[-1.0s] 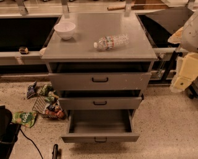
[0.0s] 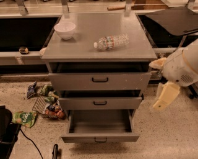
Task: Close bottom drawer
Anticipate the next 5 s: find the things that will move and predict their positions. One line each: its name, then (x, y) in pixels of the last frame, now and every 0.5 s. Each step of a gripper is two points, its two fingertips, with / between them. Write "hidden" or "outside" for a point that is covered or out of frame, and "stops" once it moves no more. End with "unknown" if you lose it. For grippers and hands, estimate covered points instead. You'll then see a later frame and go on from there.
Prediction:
robot gripper with yellow fingers: (150, 65)/(153, 109) (142, 76)/(147, 118) (135, 87)/(142, 128) (128, 106)/(138, 144) (124, 115)/(135, 151) (121, 121)/(132, 154) (118, 127)/(129, 157) (116, 131)/(127, 158) (116, 132)/(127, 158) (116, 136)/(128, 158) (119, 144)/(129, 158)

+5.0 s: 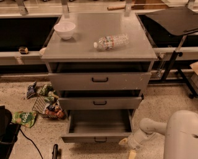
gray bottom drawer with black handle: (100, 126) (100, 126) (100, 126) (100, 126) (100, 126) (100, 126) (100, 125) (100, 123) (100, 120) (100, 120) (100, 118)
robot gripper with yellow fingers: (119, 144)/(129, 158) (122, 151)/(127, 157) (123, 151)/(125, 153) (123, 150)/(124, 151) (122, 147)/(123, 148) (122, 144)/(123, 146) (122, 139)/(126, 150) (121, 134)/(128, 154) (121, 131)/(127, 151) (122, 134)/(125, 141) (124, 130)/(126, 137)

